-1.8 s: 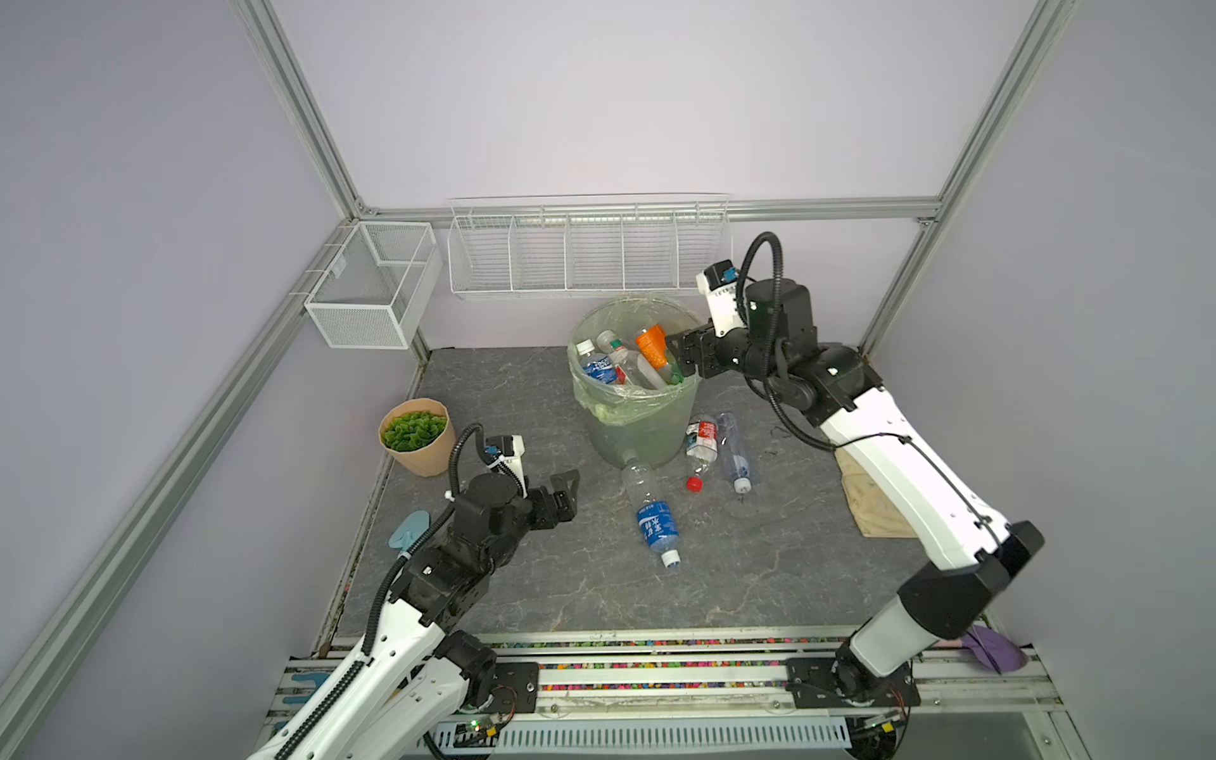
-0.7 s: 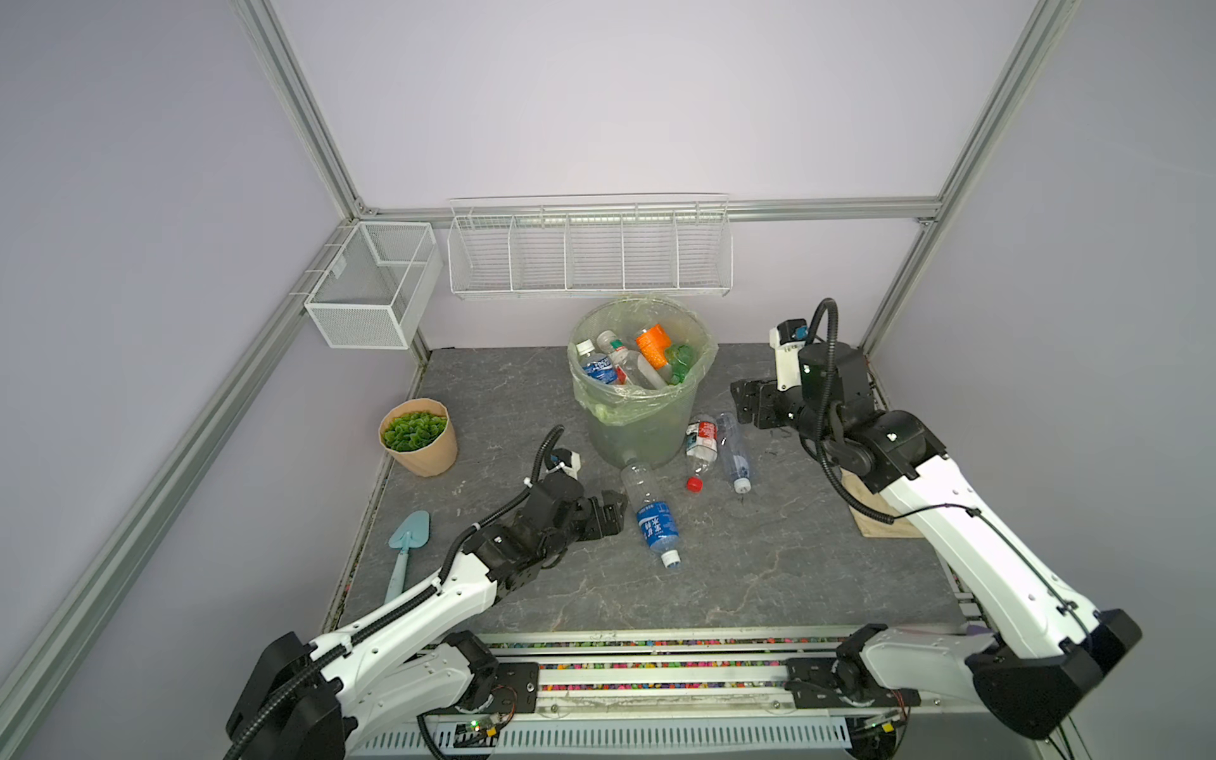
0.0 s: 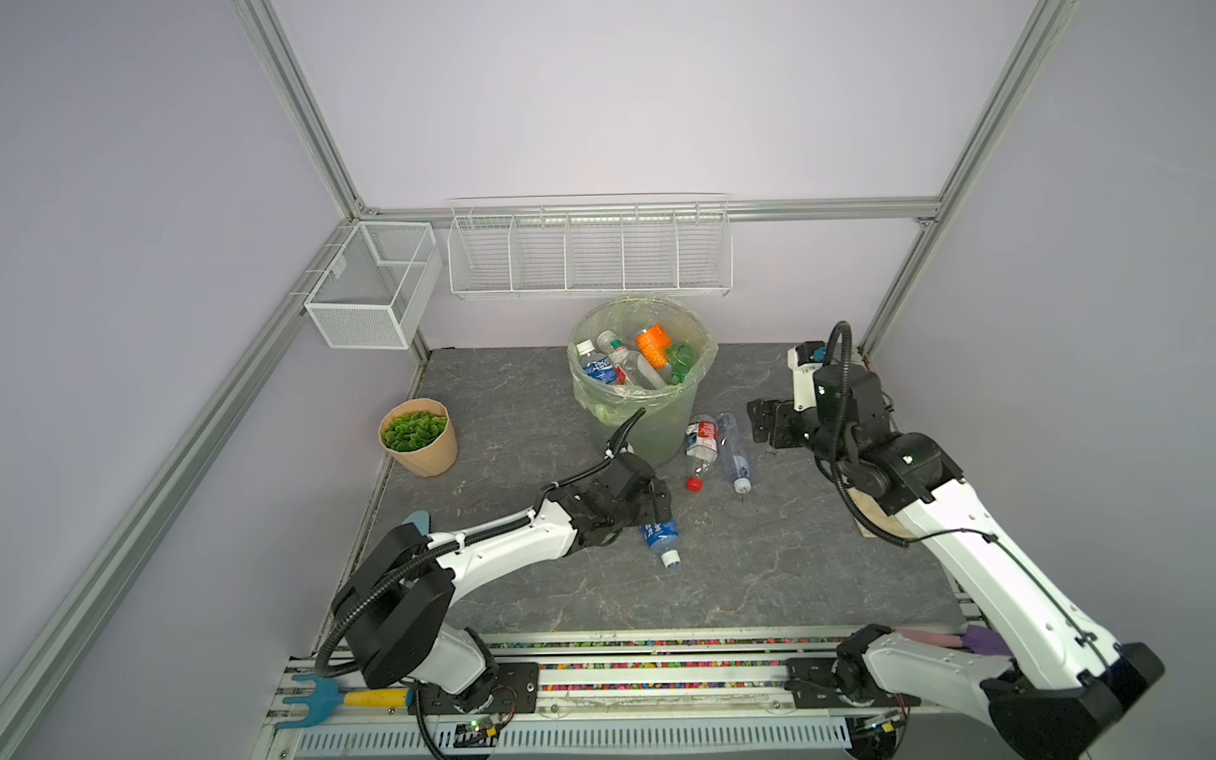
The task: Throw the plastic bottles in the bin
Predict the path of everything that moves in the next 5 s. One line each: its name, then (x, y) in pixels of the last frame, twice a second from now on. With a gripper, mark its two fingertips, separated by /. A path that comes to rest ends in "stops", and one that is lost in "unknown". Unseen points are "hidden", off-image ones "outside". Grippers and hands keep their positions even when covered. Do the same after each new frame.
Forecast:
blue-label plastic bottle: (652, 515) (654, 515) (654, 521) (654, 521) (642, 517) (616, 498) (580, 456) (572, 410) (587, 355) (601, 341) (616, 327)
robot's left gripper: (622, 503)/(669, 497) (624, 507)/(667, 502) (631, 505)/(669, 501) (641, 511)/(668, 508) (637, 509)/(663, 507) (606, 481)/(633, 476) (561, 448)/(589, 443) (553, 390)/(583, 387) (576, 340)/(607, 341) (594, 297)/(625, 298) (613, 269)/(643, 270)
robot's right gripper: (749, 406)/(796, 403) (758, 415)/(805, 414) (759, 417)/(807, 417) (763, 422)/(810, 422) stops

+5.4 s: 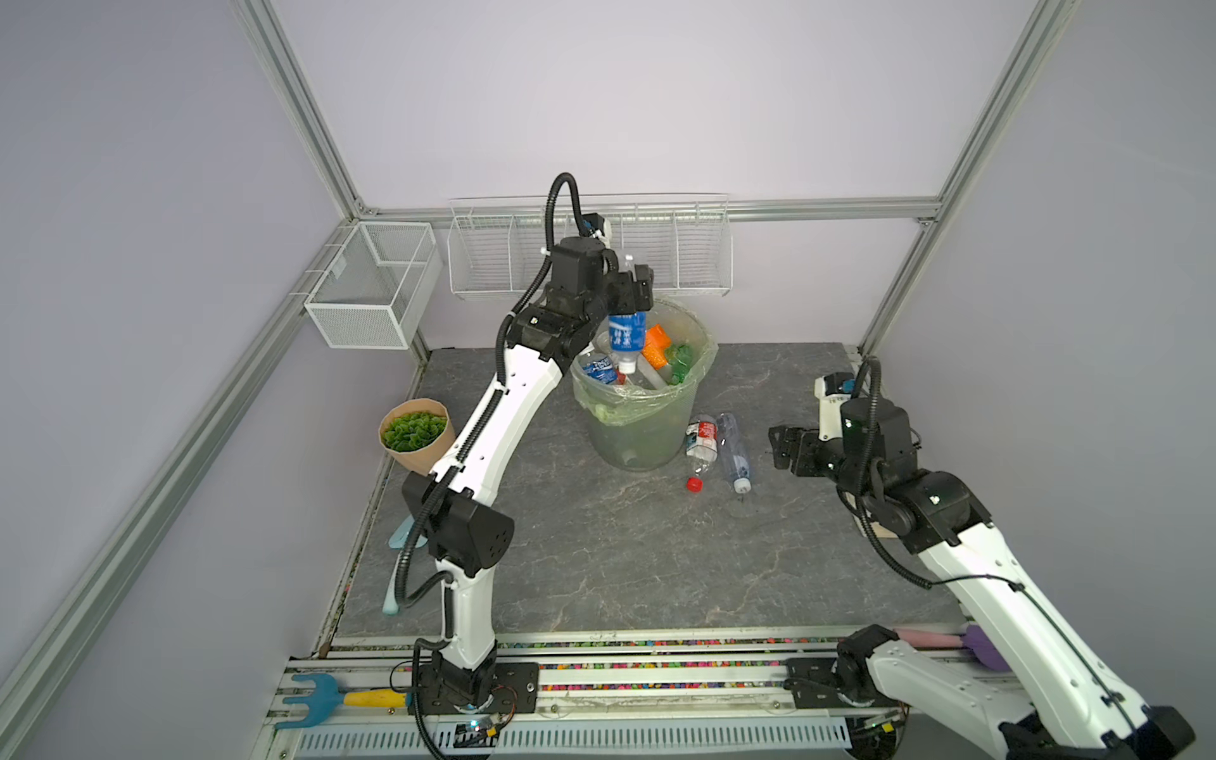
blue-label plastic bottle: (627, 315) (615, 340) (606, 359) (608, 361) (616, 363) (617, 363) (620, 363) (621, 362) (620, 359) (616, 352) (613, 350)
robot's left gripper: (605, 276)/(656, 274) (582, 268)/(643, 268) (572, 297)/(631, 298) (538, 312)/(590, 299) (581, 311)/(627, 300) (593, 307)/(638, 297) (593, 319)/(639, 311) (581, 301)/(630, 298) (565, 297)/(617, 293) (522, 327)/(579, 325) (505, 390)/(560, 389)
robot's right gripper: (771, 431)/(818, 432) (774, 435)/(821, 436) (770, 441)/(816, 441) (769, 441)/(816, 442) (769, 441)/(815, 442) (769, 442)/(815, 442) (770, 441)/(816, 442) (770, 441)/(817, 442) (761, 437)/(806, 439) (734, 430)/(774, 433) (716, 437)/(757, 439)

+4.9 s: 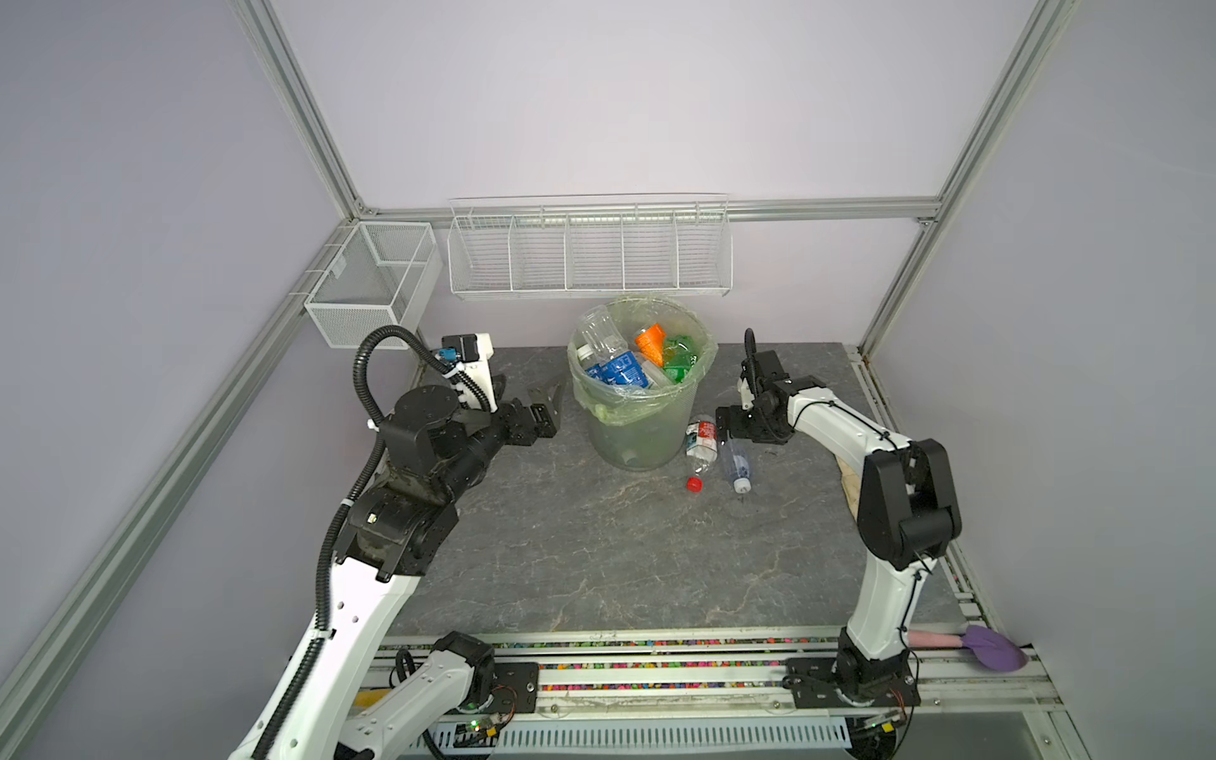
clear white-capped bottle: (733, 454) (737, 454) (742, 455) (749, 448) (769, 401) (778, 362) (736, 325) (638, 319) (643, 339) stops
robot's left gripper: (506, 378)/(562, 377) (497, 429)/(551, 426) (500, 450)/(552, 444) (498, 450)/(550, 443) (498, 448)/(550, 442) (498, 447)/(550, 440) (494, 446)/(546, 439) stops
robot's right gripper: (717, 434)/(759, 436) (718, 440)/(751, 441) (725, 444)/(748, 444) (736, 446)/(751, 447) (760, 391)/(775, 392) (775, 356)/(789, 355) (740, 280)/(753, 279) (644, 289)/(682, 284) (695, 284)/(741, 278) (724, 335)/(768, 335) (737, 381)/(777, 391)

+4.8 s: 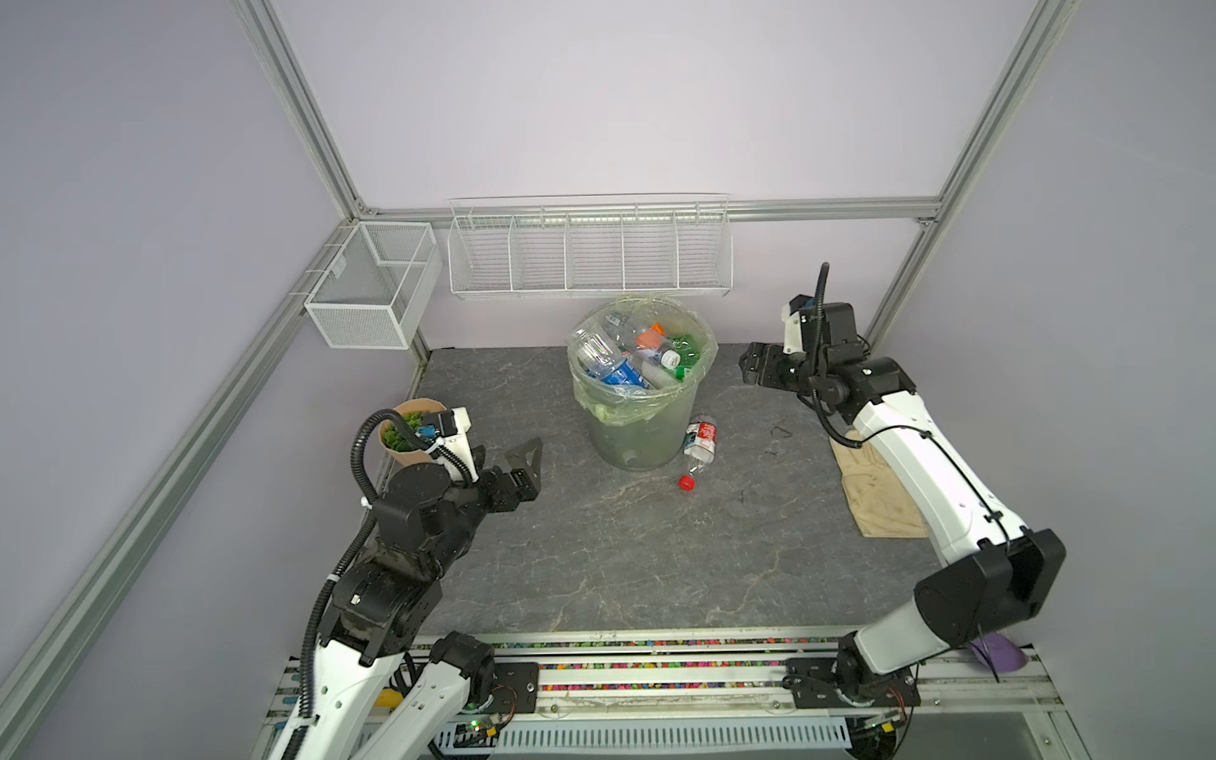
red-capped plastic bottle: (697, 450) (697, 450) (697, 450) (697, 450) (695, 451) (695, 455) (695, 465) (695, 466) (709, 465) (735, 441) (756, 400)
robot's right gripper: (741, 360)/(782, 367) (722, 403)/(760, 416) (705, 429)/(734, 442) (698, 435)/(723, 446) (692, 436)/(711, 444) (697, 437)/(708, 442) (692, 449)/(714, 457) (694, 448)/(706, 453) (709, 450)/(720, 454) (738, 420)/(750, 423) (770, 373)/(785, 375)

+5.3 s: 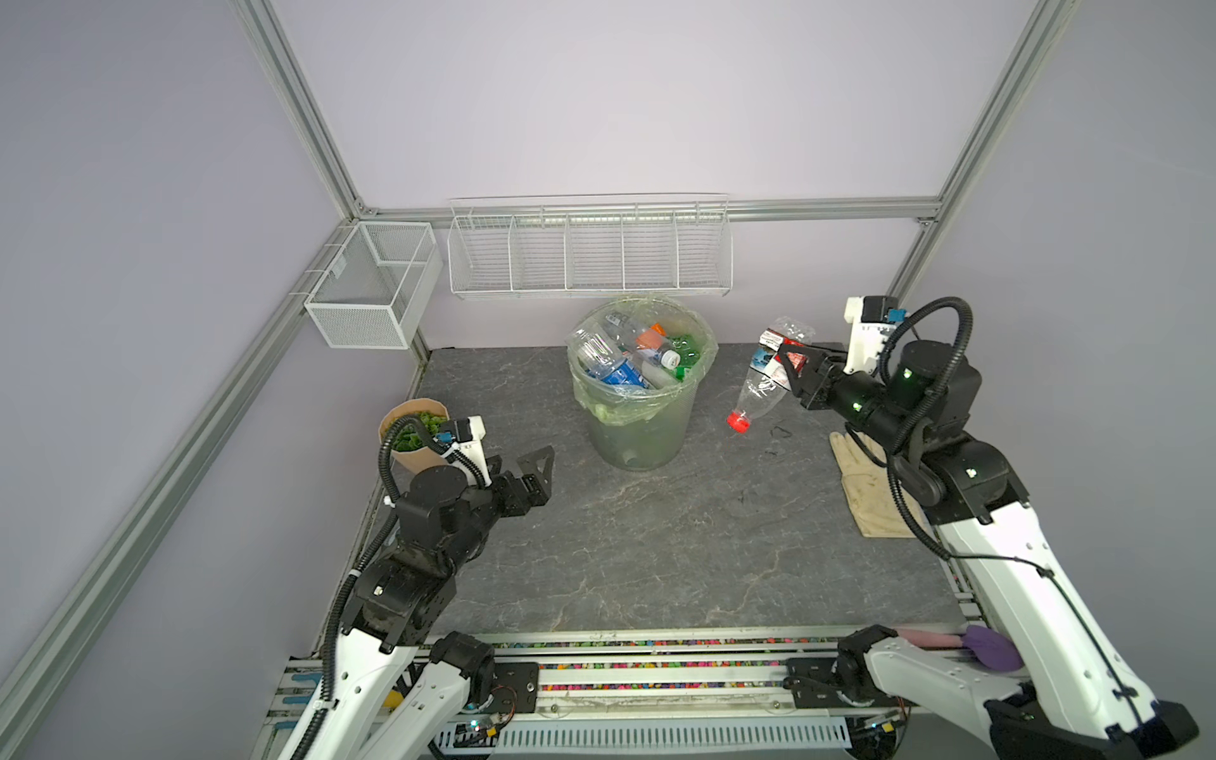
red-capped plastic bottle: (768, 374) (733, 317) (684, 346) (676, 354) stops
robot's left gripper: (501, 459)/(551, 450) (501, 459)/(551, 450) (500, 460)/(549, 452) (500, 460)/(550, 452) (502, 454)/(552, 446) (498, 444)/(549, 436) (472, 448)/(529, 438) (461, 460)/(519, 449) (451, 475)/(508, 463) (441, 491)/(496, 475) (442, 499)/(497, 483)
robot's right gripper: (779, 348)/(795, 349) (744, 286)/(760, 287) (663, 314)/(699, 314) (695, 299)/(735, 296) (718, 330)/(761, 324) (746, 348)/(793, 343) (778, 407)/(828, 405) (796, 442)/(847, 442) (808, 482)/(858, 486) (814, 487)/(864, 495) (818, 501)/(868, 508)

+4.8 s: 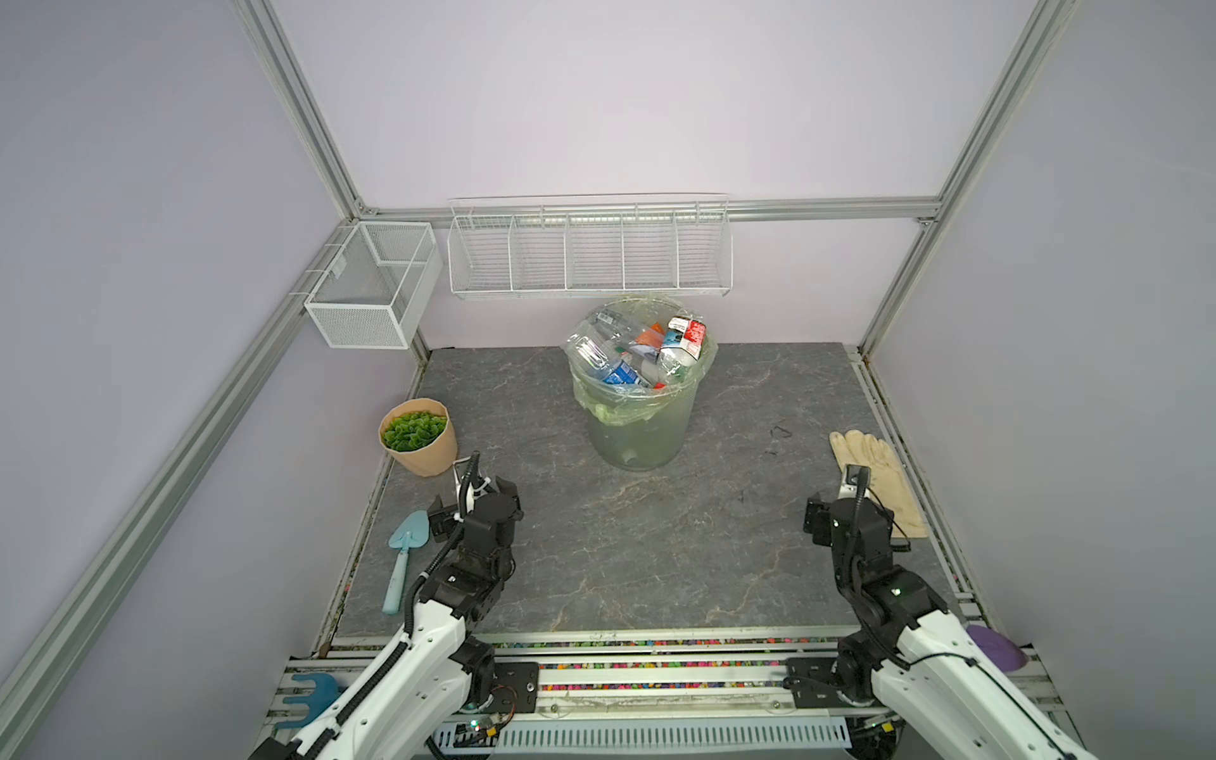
robot's left gripper: (440, 497)/(496, 481) (442, 502)/(497, 486) (443, 497)/(496, 481) (438, 493)/(490, 474) (433, 487)/(483, 464) (435, 476)/(484, 454) (434, 483)/(483, 461) (464, 470)/(514, 463) (465, 457)/(514, 451) (457, 446)/(505, 438) (458, 446)/(506, 438)
robot's right gripper: (818, 495)/(869, 503) (814, 504)/(863, 511) (811, 490)/(859, 497) (808, 476)/(855, 483) (812, 461)/(859, 471) (815, 453)/(861, 464) (817, 463)/(863, 474) (795, 461)/(840, 463) (802, 442)/(846, 447) stops

